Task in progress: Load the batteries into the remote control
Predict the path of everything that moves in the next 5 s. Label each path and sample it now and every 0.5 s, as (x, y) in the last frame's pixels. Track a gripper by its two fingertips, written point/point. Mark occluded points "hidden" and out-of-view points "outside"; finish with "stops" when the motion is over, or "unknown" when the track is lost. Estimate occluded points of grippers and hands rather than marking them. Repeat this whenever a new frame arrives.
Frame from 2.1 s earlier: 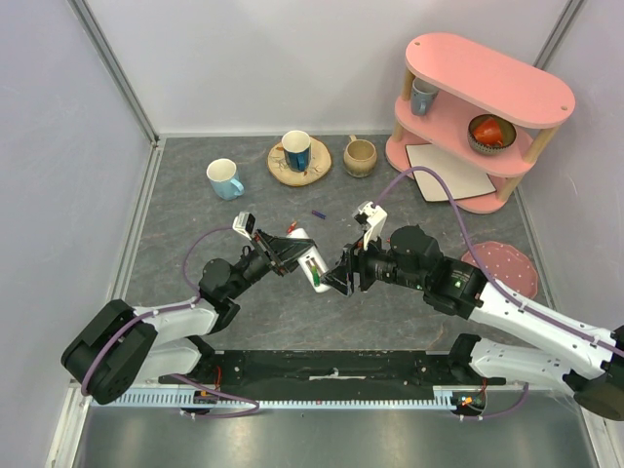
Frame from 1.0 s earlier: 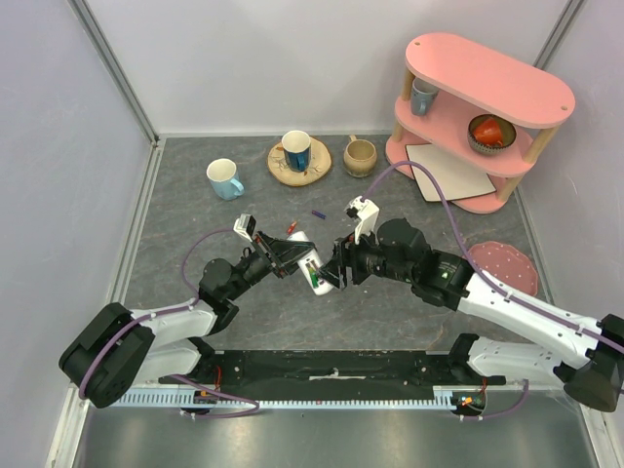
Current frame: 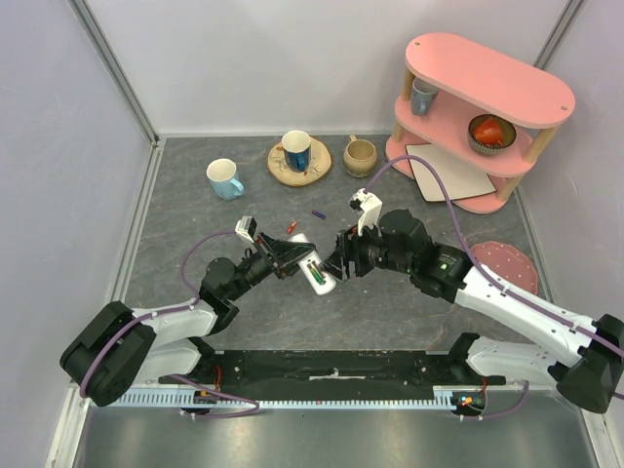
robot's left gripper: (316, 248)/(314, 245) (316, 249)/(315, 246) (318, 252)/(316, 248) (318, 253)/(317, 250) (319, 254)/(317, 250) (319, 254)/(317, 250) (319, 253)/(317, 250) (319, 254)/(318, 251) (320, 254)/(319, 251) (323, 255)/(322, 252) (326, 255)/(325, 252)
robot's right gripper: (321, 264)/(338, 254) (333, 273)/(346, 259) (327, 284)/(339, 269) (324, 287)/(335, 272) (323, 287)/(335, 272) (324, 287)/(336, 272) (328, 292)/(338, 276) (323, 292)/(333, 275) stops

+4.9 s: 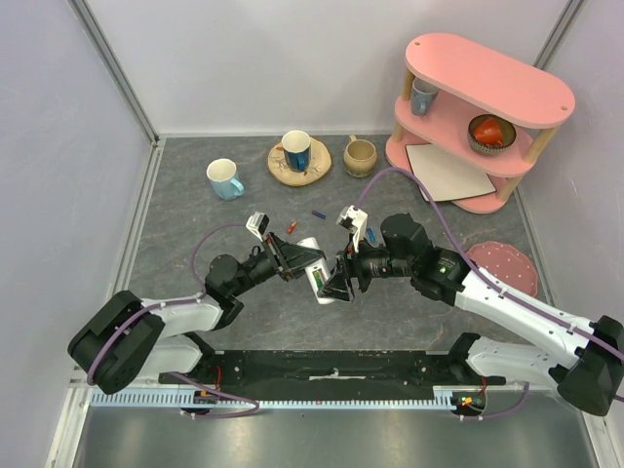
robot's right gripper: (319, 291)/(329, 275) (320, 289)/(330, 274) (321, 288)/(330, 275) (317, 288)/(325, 276) (316, 284)/(325, 273) (324, 273)/(336, 262) (334, 264)/(350, 254) (324, 267)/(342, 252) (315, 278)/(333, 262) (312, 279)/(327, 266) (312, 278)/(327, 266)

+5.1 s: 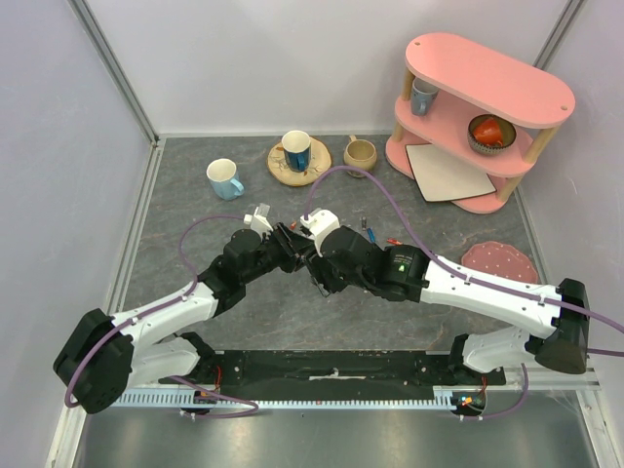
white remote control: (317, 267) (317, 266) (317, 267) (314, 270) (313, 273) (312, 278) (303, 282) (295, 287) stops
green battery: hidden hidden hidden hidden hidden (314, 289) (305, 296) (297, 303) stops
robot's left gripper: (323, 249)/(326, 245) (323, 249)/(325, 245) (322, 251)/(325, 247) (322, 252)/(324, 248) (321, 252)/(323, 249) (318, 264)/(318, 263) (315, 267)/(314, 267) (304, 272)/(304, 274) stops
robot's right gripper: (312, 278)/(327, 266) (314, 278)/(325, 268) (314, 278)/(324, 270) (313, 280)/(324, 271) (317, 276)/(338, 260) (345, 262)/(367, 254) (347, 250)/(368, 246) (366, 239)/(384, 235) (365, 235)/(378, 232) (367, 233)/(374, 231) (370, 232)/(372, 232)

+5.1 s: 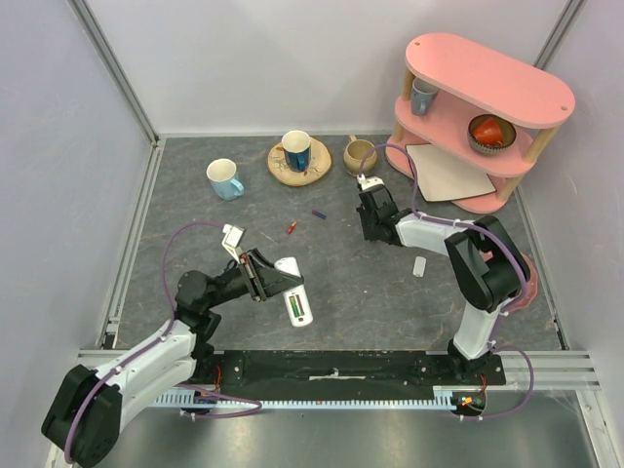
white remote control: (293, 292) (290, 294) (287, 296) (286, 297) (286, 297) (287, 298) (288, 298) (292, 288) (296, 268) (299, 264) (299, 263)
green battery: (294, 306) (292, 308) (289, 310) (288, 310) (289, 310) (290, 310) (290, 310) (295, 300) (301, 278) (303, 274) (304, 274)
blue battery: hidden hidden hidden (355, 278) (355, 278) (356, 279) (355, 278) (346, 252) (320, 277) (312, 274) (309, 272)
robot's left gripper: (303, 276)/(302, 278) (298, 278)/(298, 281) (293, 281)/(293, 282) (293, 280)/(293, 280) (294, 282)/(294, 281) (294, 282)/(295, 281) (295, 282)/(295, 282) (298, 275)/(300, 274) (300, 250)/(300, 248) (303, 246)/(303, 244) (304, 247)/(304, 245)
robot's right gripper: (370, 232)/(371, 232) (350, 244)/(350, 243) (349, 252)/(350, 251) (353, 271)/(354, 271) (352, 273)/(360, 270) (352, 273)/(358, 270) (354, 272)/(354, 272) (345, 244)/(345, 244) (318, 267)/(318, 267) (309, 264)/(309, 264) (307, 260)/(307, 260)

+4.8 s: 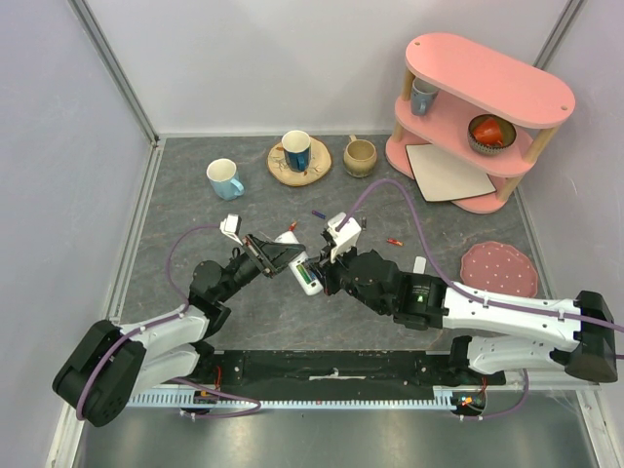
robot's right gripper: (308, 261)/(308, 261) (306, 262)/(306, 262) (305, 267)/(305, 267) (302, 270)/(305, 267) (298, 273)/(306, 266) (304, 270)/(316, 262) (307, 265)/(322, 254) (317, 248)/(339, 241) (302, 263)/(318, 262) (298, 261)/(313, 263) (300, 259)/(313, 264)

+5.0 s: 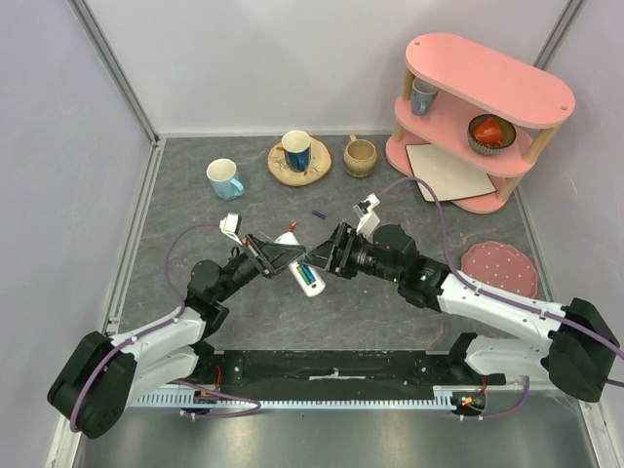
robot's right gripper: (300, 259)/(314, 264) (300, 262)/(313, 267) (300, 263)/(312, 268) (302, 264)/(314, 269) (303, 264)/(313, 269) (304, 265)/(313, 270) (304, 265)/(316, 270) (301, 269)/(312, 269) (302, 272)/(307, 271) (301, 269)/(310, 269) (345, 226)/(366, 225)

